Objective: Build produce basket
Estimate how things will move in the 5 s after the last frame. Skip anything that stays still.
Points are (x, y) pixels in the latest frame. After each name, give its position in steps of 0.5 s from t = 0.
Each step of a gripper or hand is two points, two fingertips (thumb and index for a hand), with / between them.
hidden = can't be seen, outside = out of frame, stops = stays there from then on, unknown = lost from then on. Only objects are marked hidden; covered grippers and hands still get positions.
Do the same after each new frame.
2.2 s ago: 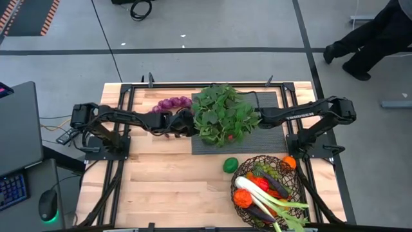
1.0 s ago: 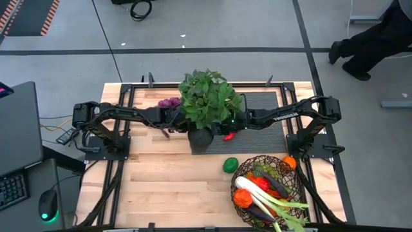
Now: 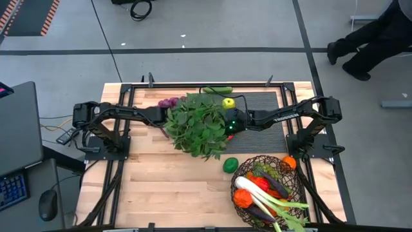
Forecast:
leafy potted plant: (198, 125) (192, 123) (189, 118) (188, 115) stops
red chili pepper: (231, 134) (231, 134) (231, 134) hidden (231, 134) (231, 134) (230, 133) (226, 136) (237, 148) (259, 168) (269, 180)
robot's left gripper: (190, 129)/(198, 130) (189, 124)/(196, 126) (185, 126)/(194, 129) (179, 120)/(187, 124) (167, 115)/(176, 118) (158, 106)/(168, 108) (158, 106)/(168, 108) (159, 105)/(168, 107) (158, 106)/(168, 108) (157, 107)/(167, 109) (154, 87)/(164, 89)
robot's right gripper: (206, 136)/(210, 135) (207, 140)/(210, 140) (207, 140)/(210, 139) (209, 138)/(214, 138) (228, 128)/(238, 129) (227, 131)/(237, 134) (229, 129)/(235, 131) (228, 132)/(230, 133) (234, 142)/(234, 142) (264, 171)/(265, 171) (272, 174)/(274, 172)

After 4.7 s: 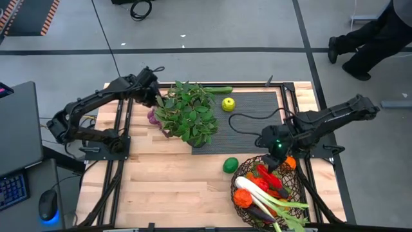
red chili pepper: (268, 177) (270, 181) (271, 185) (273, 189) stops
robot's left gripper: (158, 106)/(168, 108) (150, 79)/(161, 81) (141, 57)/(149, 57) (149, 68)/(157, 70) (154, 75)/(161, 77) (153, 76)/(161, 78) (152, 75)/(160, 77) (151, 77)/(159, 79) stops
robot's right gripper: (269, 174)/(269, 173) (272, 176)/(276, 171) (246, 143)/(253, 139) (229, 111)/(239, 106) (214, 115)/(223, 113) (209, 110)/(216, 110) (218, 96)/(229, 87) (223, 105)/(236, 100) (223, 103)/(236, 99) (222, 105)/(235, 100) (224, 110)/(237, 104)

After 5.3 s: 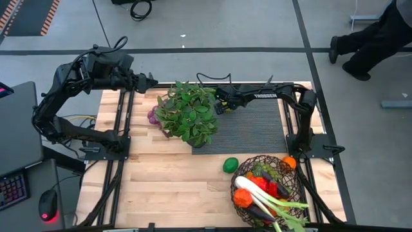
yellow-green apple: (228, 105) (234, 116) (241, 126) (247, 137) (264, 173) (263, 182) (250, 171) stops
robot's right gripper: (223, 108)/(235, 103) (224, 107)/(234, 103) (228, 113)/(237, 106) (242, 139)/(251, 132) (258, 176)/(270, 168) (264, 185)/(280, 176) (248, 184)/(265, 175) (237, 171)/(246, 155) (235, 163)/(235, 144) (232, 168)/(232, 151) (229, 168)/(231, 153)

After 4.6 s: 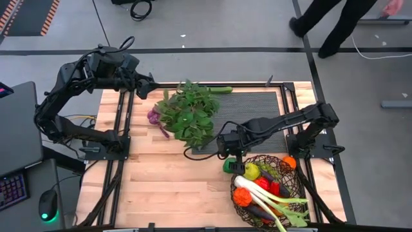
green lime: (230, 165) (230, 165) (230, 165) (230, 164) (234, 162) (247, 168) (261, 190) (263, 192) (263, 184) stops
robot's left gripper: (152, 80)/(160, 85) (155, 82)/(163, 88) (154, 84)/(162, 90) (154, 84)/(162, 90) (154, 84)/(162, 90) (154, 84)/(162, 91) (155, 83)/(162, 91) (153, 84)/(161, 92) (143, 90)/(152, 98) (143, 88)/(153, 95) (149, 83)/(159, 89)
robot's right gripper: (231, 169)/(231, 152) (228, 168)/(231, 153) (229, 171)/(231, 157) (230, 172)/(232, 159) (228, 166)/(231, 155) (242, 175)/(245, 164) (257, 196)/(262, 183) (256, 198)/(273, 188) (235, 162)/(254, 158) (240, 109)/(257, 107) (233, 91)/(246, 83)

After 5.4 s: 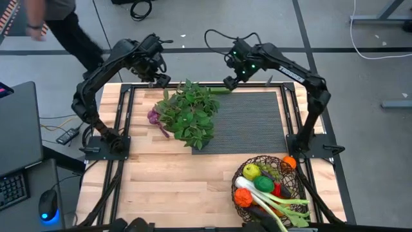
robot's left gripper: (154, 82)/(163, 86) (158, 81)/(166, 86) (161, 85)/(168, 90) (165, 89)/(171, 94) (165, 92)/(172, 98) (166, 94)/(172, 100) (167, 94)/(174, 100) (169, 93)/(176, 98) (167, 94)/(175, 99) (164, 96)/(173, 100) (161, 96)/(170, 100)
robot's right gripper: (226, 88)/(237, 81) (219, 90)/(227, 83) (214, 90)/(222, 83) (211, 86)/(220, 80) (212, 84)/(221, 78) (212, 85)/(221, 79) (212, 86)/(221, 81) (212, 86)/(221, 81) (212, 86)/(221, 82) (212, 87)/(222, 83) (215, 92)/(226, 89)

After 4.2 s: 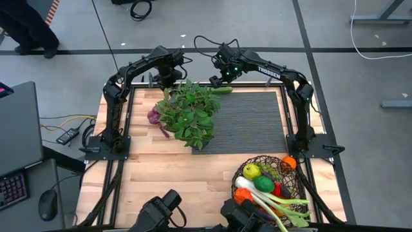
operator's hand: outside outside outside outside (242, 219)/(251, 213) (241, 219)/(250, 213) (240, 225)/(248, 219) (235, 224)/(243, 216) (221, 224)/(230, 217) (205, 228)/(215, 223) outside
robot's left gripper: (166, 95)/(174, 100) (163, 96)/(171, 101) (159, 93)/(168, 97) (152, 89)/(163, 92) (149, 90)/(159, 92) (167, 74)/(174, 74) (151, 87)/(161, 89) (152, 93)/(163, 94) (152, 93)/(163, 95) (152, 94)/(162, 95) (149, 95)/(160, 97)
robot's right gripper: (213, 86)/(223, 82) (214, 88)/(225, 83) (214, 93)/(224, 88) (216, 95)/(225, 87) (219, 97)/(223, 86) (220, 92)/(222, 79) (220, 102)/(225, 90) (218, 103)/(221, 91) (208, 94)/(213, 83) (200, 80)/(211, 82) (202, 81)/(213, 83)

